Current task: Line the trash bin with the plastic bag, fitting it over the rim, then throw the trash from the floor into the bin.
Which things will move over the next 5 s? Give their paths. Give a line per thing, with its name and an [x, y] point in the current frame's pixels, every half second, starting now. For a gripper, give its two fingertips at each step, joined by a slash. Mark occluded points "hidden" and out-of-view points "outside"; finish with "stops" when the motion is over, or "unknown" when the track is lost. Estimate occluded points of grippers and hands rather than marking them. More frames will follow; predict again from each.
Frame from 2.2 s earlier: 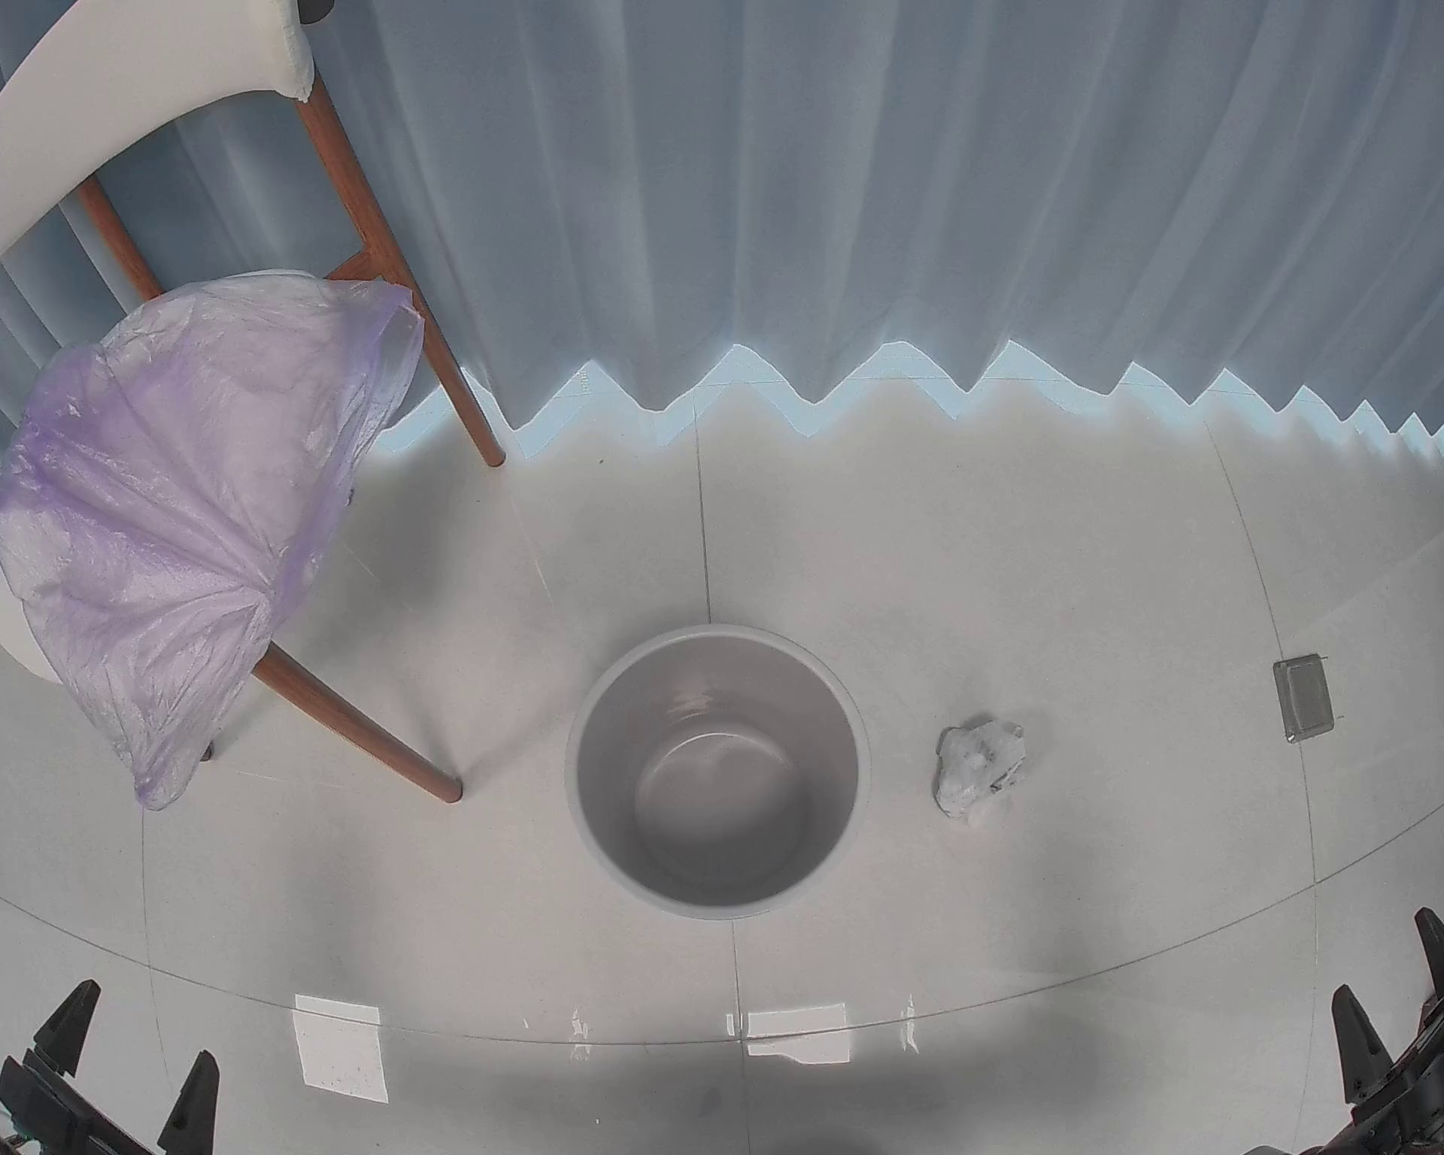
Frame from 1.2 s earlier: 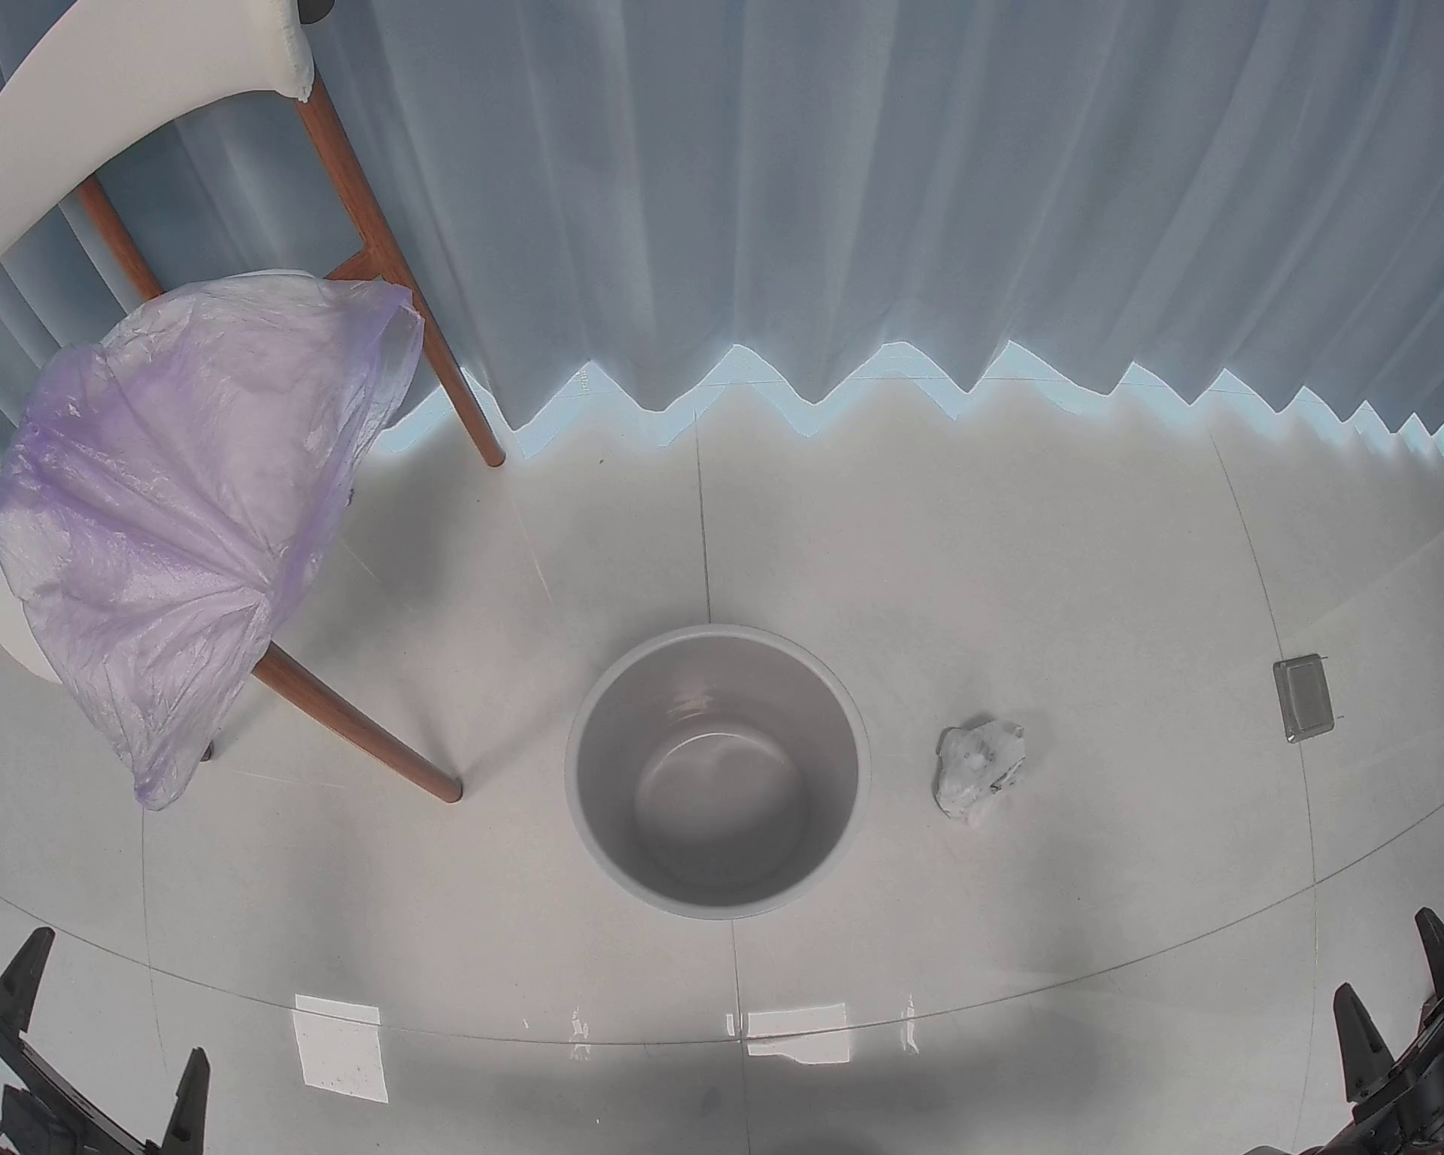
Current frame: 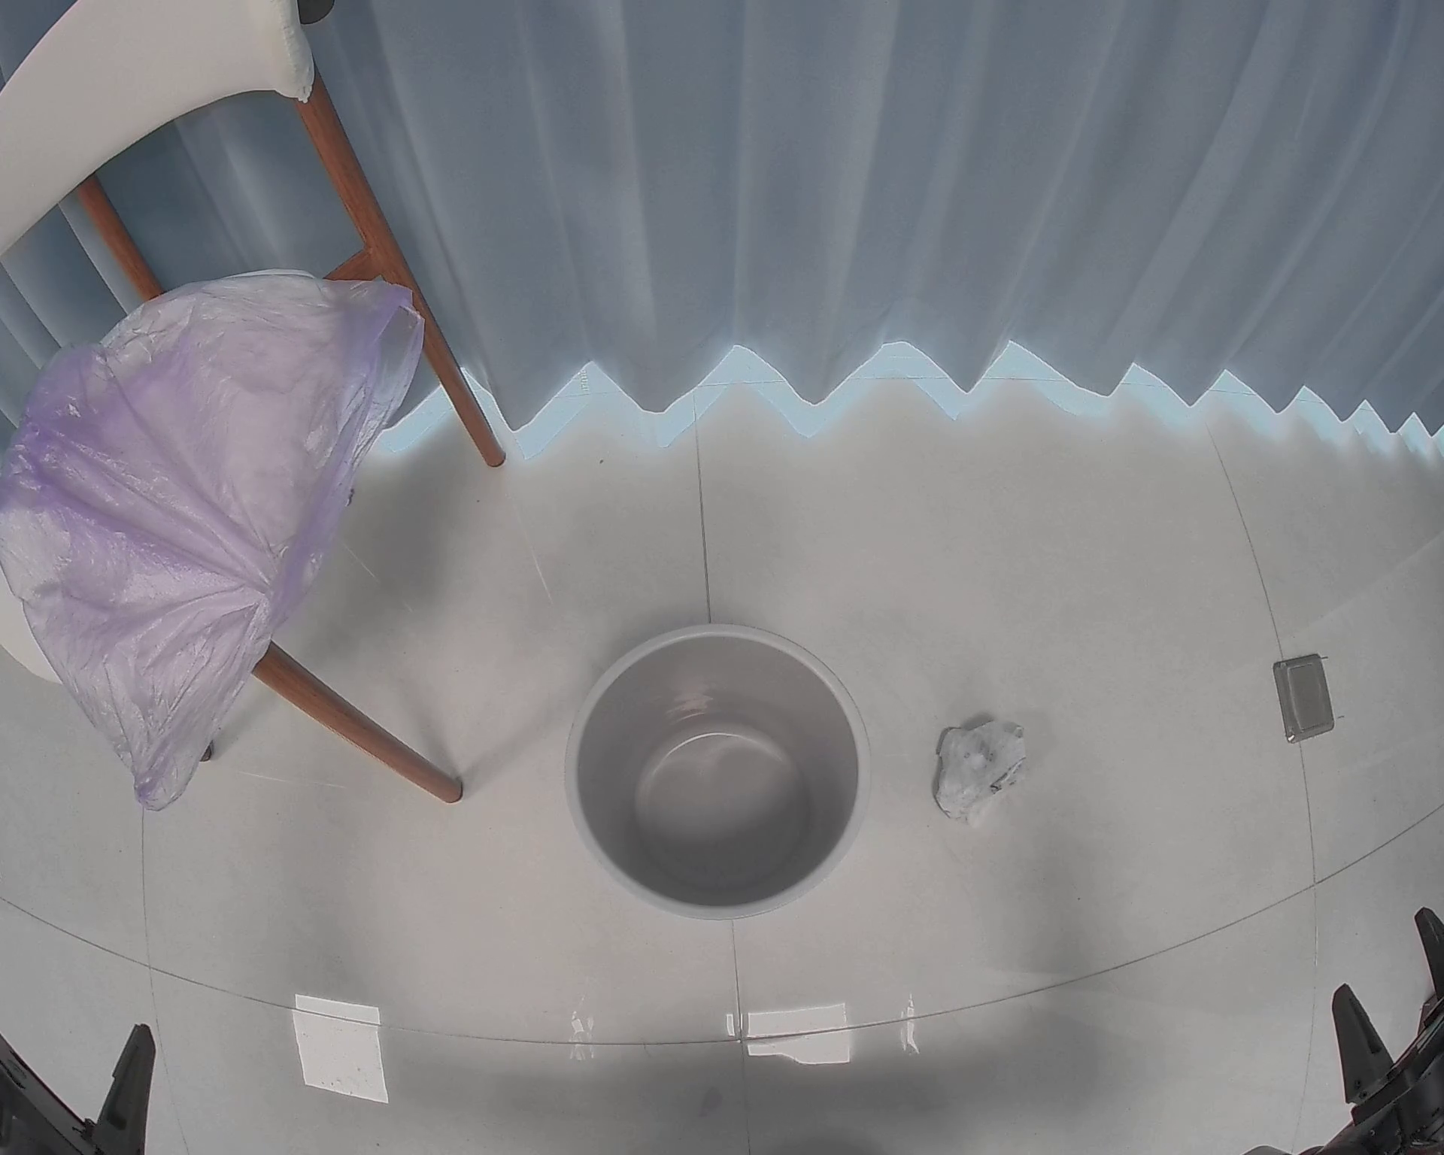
robot's left gripper: outside/[137, 1024] outside/[124, 934] [16, 643]/[138, 791] [103, 517]/[218, 672] [155, 474]/[267, 599] [226, 482]/[341, 598] [246, 491]/[359, 593] [273, 473]/[380, 568] [270, 456]/[369, 550] [308, 503]/[313, 507] [255, 495]/[261, 499]

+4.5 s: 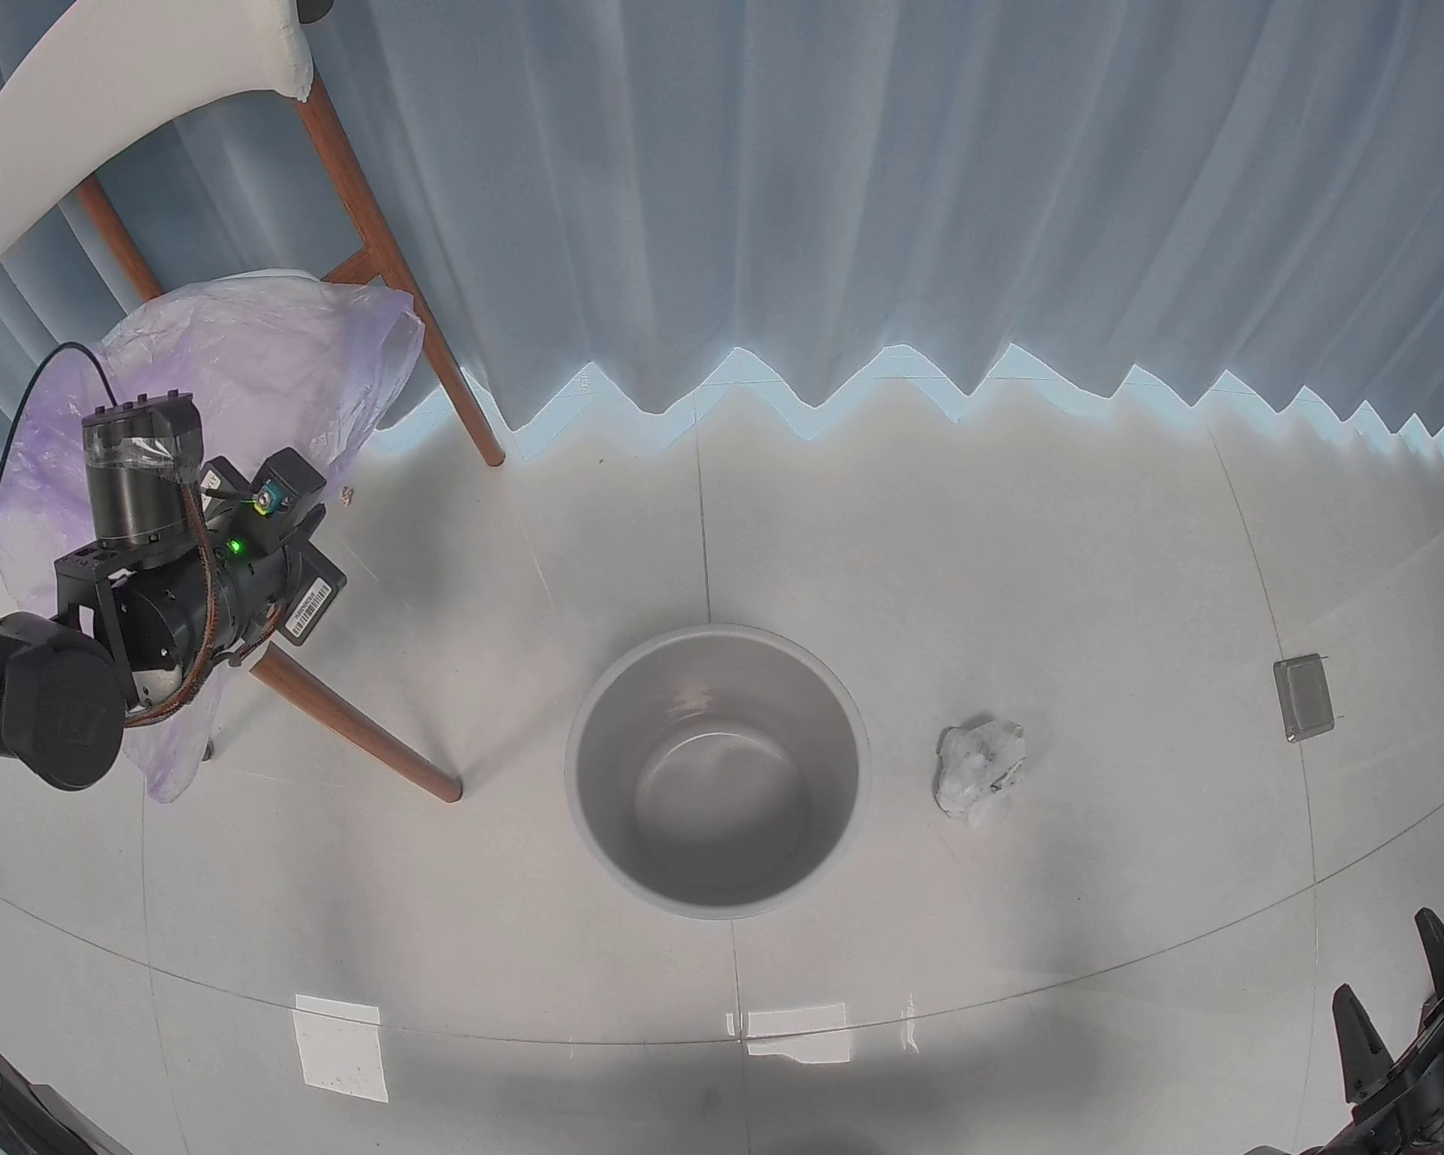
translucent purple plastic bag: [199, 494] [191, 493] [183, 493] [189, 518] [218, 541] [238, 534] [251, 515] [298, 496] [415, 577] [463, 583] [511, 589]
robot's left gripper: [308, 503]/[313, 507] [255, 495]/[261, 499] [234, 518]/[240, 519] [251, 560]/[256, 559] [274, 580]/[278, 578] [242, 498]/[240, 492] [163, 377]/[150, 358] [114, 173]/[101, 151] [240, 248]/[226, 224] [331, 301]/[318, 279] [460, 335]/[451, 316]

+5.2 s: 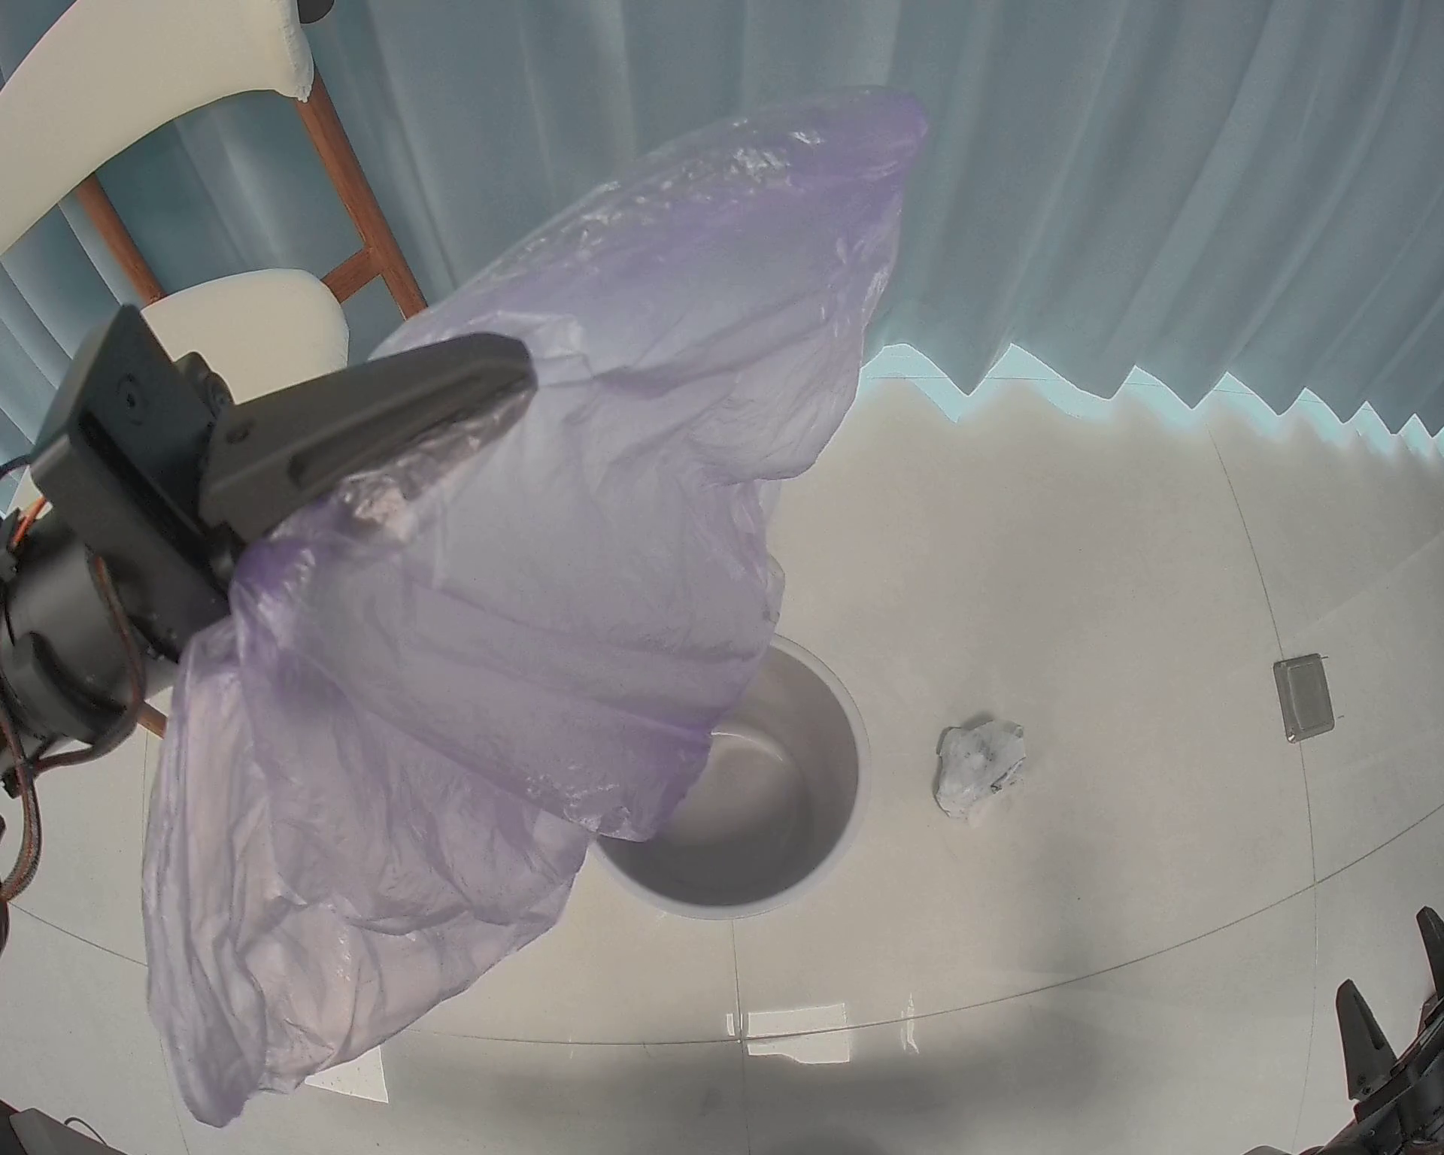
translucent purple plastic bag: [530, 591] [582, 636] [634, 681] [661, 722] [648, 756] [636, 790] [695, 803] [708, 790] [683, 806] [666, 812] [659, 787]
robot's left gripper: [508, 356]/[500, 340] [650, 528]/[645, 516] [696, 594]/[693, 583] [638, 631]/[636, 624] [608, 594]/[606, 588] [683, 610]/[687, 608] [728, 690]/[733, 690] [721, 656]/[728, 658] [668, 744]/[675, 748] [652, 759]/[658, 763] [664, 679]/[671, 682]
robot's right gripper: [1341, 993]/[1415, 922] [1341, 993]/[1415, 922] [1341, 993]/[1415, 922] [1341, 993]/[1415, 922] [1341, 993]/[1415, 922] [1341, 993]/[1415, 922] [1341, 993]/[1415, 922] [1341, 994]/[1415, 922] [1339, 996]/[1415, 921] [1347, 948]/[1409, 860] [1196, 1020]/[1259, 914]

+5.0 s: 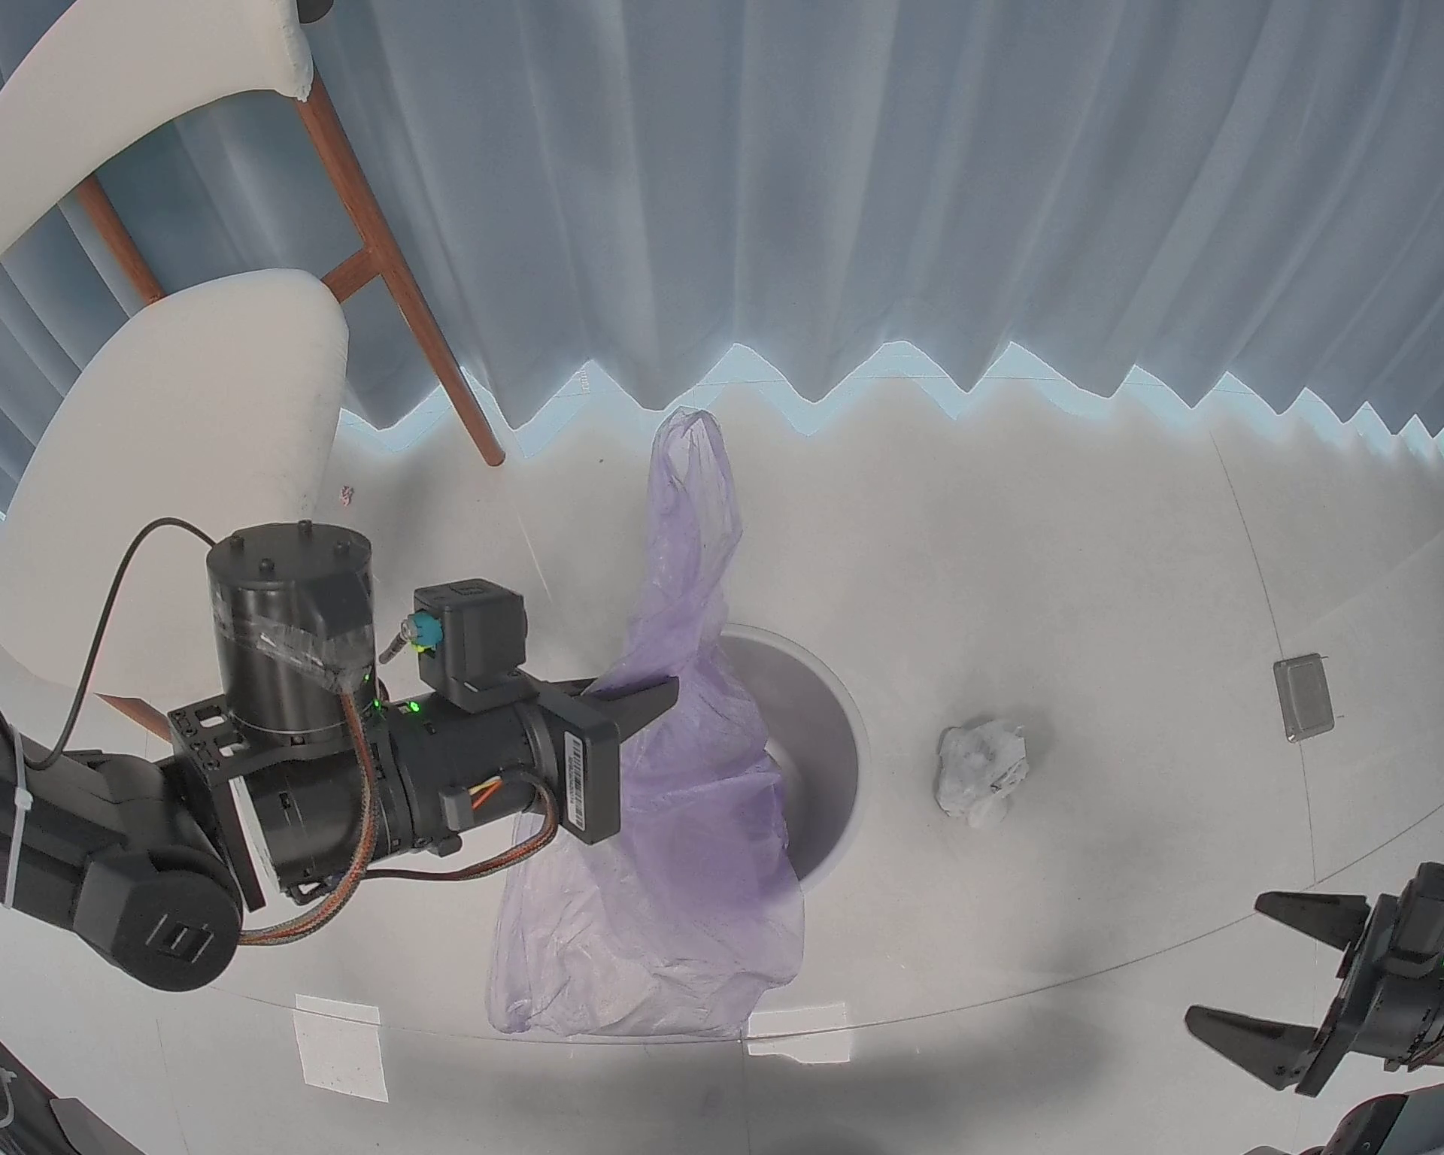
translucent purple plastic bag: [659, 787] [661, 787] [668, 790] [670, 790] [672, 790] [673, 778] [676, 719] [678, 681] [680, 686] [683, 705] [704, 724]
robot's left gripper: [664, 679]/[671, 682] [659, 676]/[665, 678] [664, 678]/[670, 681] [665, 681]/[671, 684] [666, 683]/[673, 685] [665, 686]/[672, 688] [665, 683]/[671, 686] [663, 687]/[669, 690] [658, 709]/[664, 712] [660, 752]/[666, 755] [720, 825]/[726, 829]
robot's right gripper: [1196, 1020]/[1259, 914] outside/[1126, 1049] outside/[1046, 1120] outside/[952, 1116] [799, 1140]/[803, 1134] [707, 1057]/[711, 1051] [661, 843]/[666, 840] [639, 695]/[645, 691] [671, 778]/[676, 774] [740, 860]/[746, 856] [949, 771]/[954, 769]

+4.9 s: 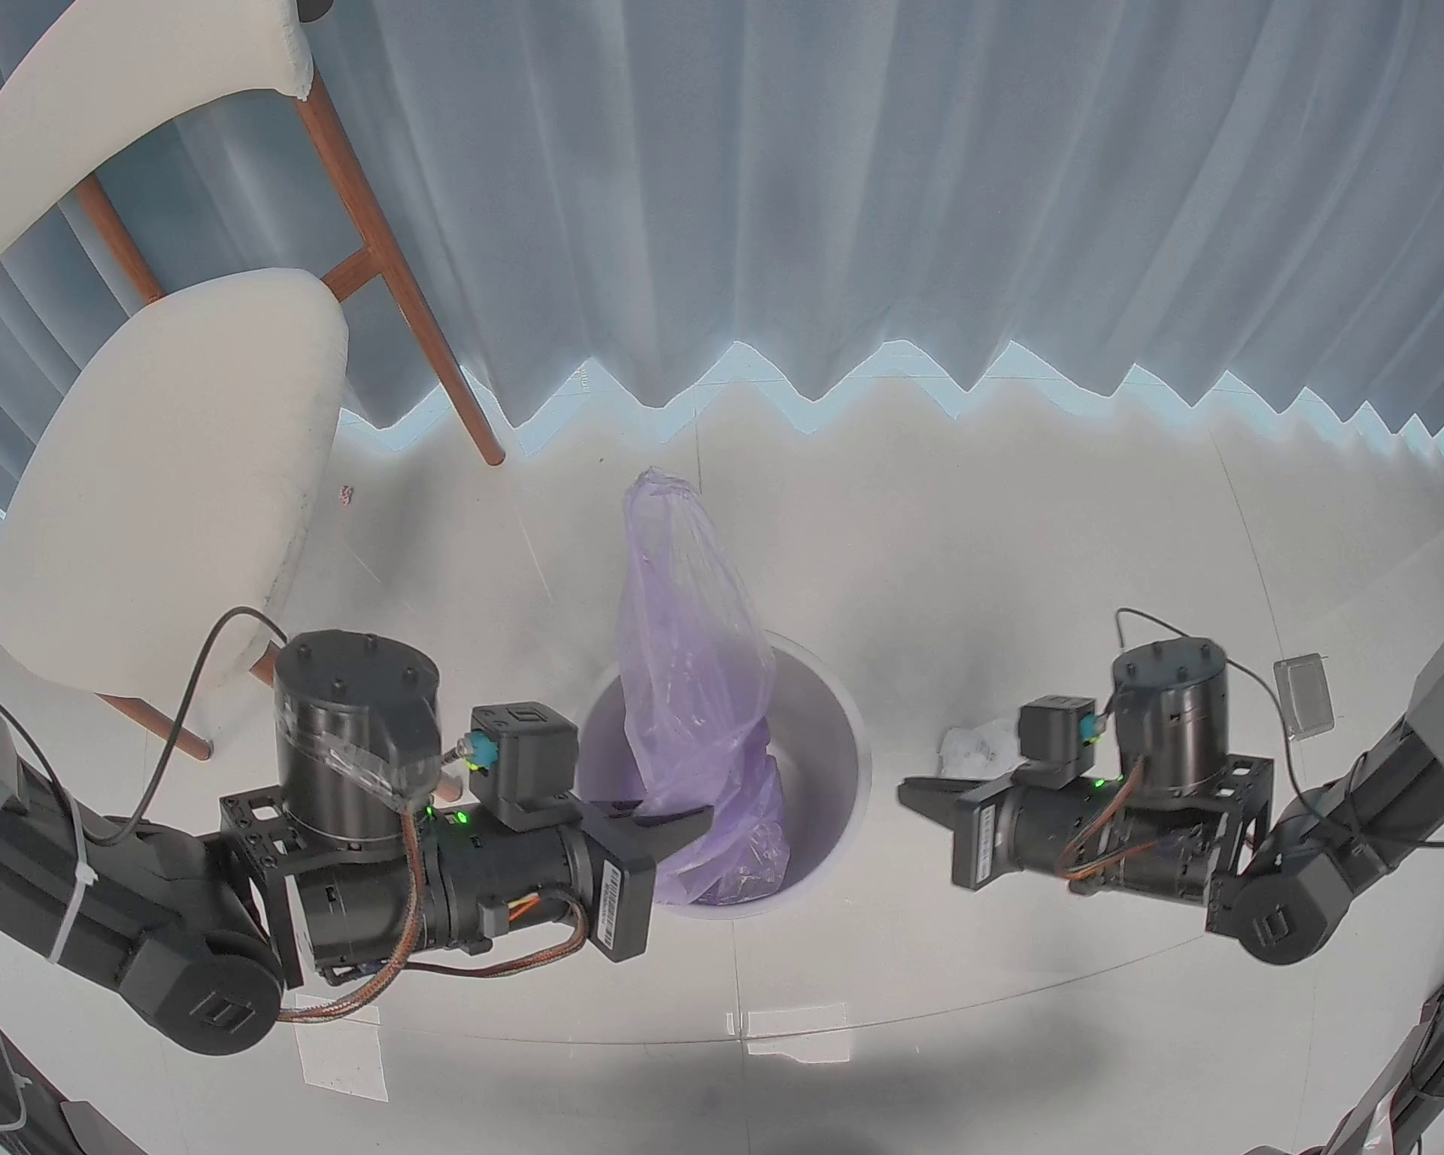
translucent purple plastic bag: [690, 717] [758, 751] [762, 756] [761, 757] [742, 744] [764, 761] [784, 776] [773, 767] [748, 759] [721, 747] [721, 747]
robot's left gripper: [702, 807]/[708, 810] [804, 943]/[810, 949] [783, 959]/[789, 965] [765, 939]/[771, 944] [745, 920]/[750, 926] [761, 941]/[767, 946] [776, 969]/[781, 974] [752, 944]/[758, 949] [744, 929]/[749, 934] [747, 907]/[753, 912] [736, 893]/[741, 897]
robot's right gripper: [903, 801]/[909, 798] [997, 684]/[1001, 683] [914, 547]/[918, 545] [804, 576]/[807, 571] [753, 724]/[756, 717] [799, 739]/[801, 733] [841, 607]/[844, 601] [770, 606]/[773, 599] [729, 681]/[732, 674] [724, 773]/[727, 766] [881, 655]/[885, 651]

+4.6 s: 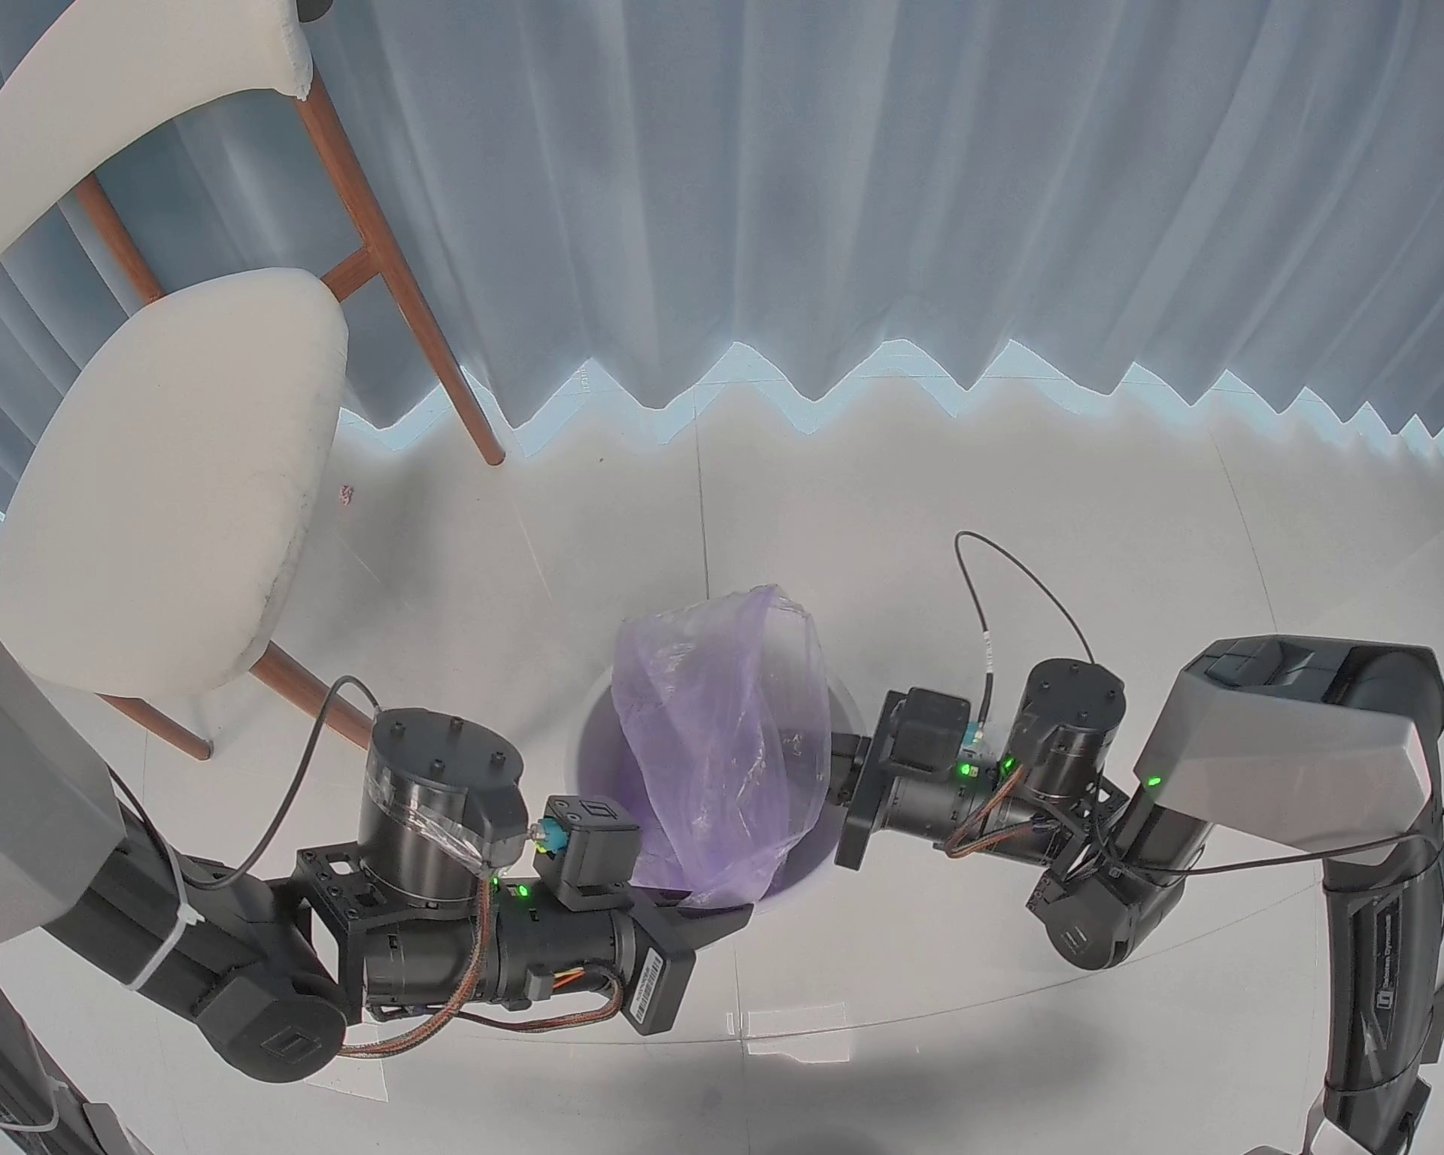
translucent purple plastic bag: [715, 744] [723, 747] [730, 750] [731, 751] [728, 751] [724, 751] [723, 748] [721, 752] [714, 760] [715, 771] [726, 787]
robot's left gripper: [742, 902]/[747, 907] [738, 890]/[743, 894] [736, 895]/[742, 899] [727, 897]/[732, 901] [720, 894]/[725, 898] [714, 894]/[719, 898] [721, 895]/[727, 899] [725, 896]/[730, 900] [717, 905]/[722, 909] [636, 863]/[747, 945] [563, 853]/[677, 930]
robot's right gripper: [745, 752]/[748, 745] [919, 642]/[923, 640] [918, 704]/[981, 720] [844, 757]/[936, 781] [808, 764]/[905, 789] [779, 767]/[878, 791] [737, 766]/[838, 787] [753, 761]/[809, 770] [748, 773]/[754, 774] [763, 737]/[769, 738] [783, 725]/[790, 726]

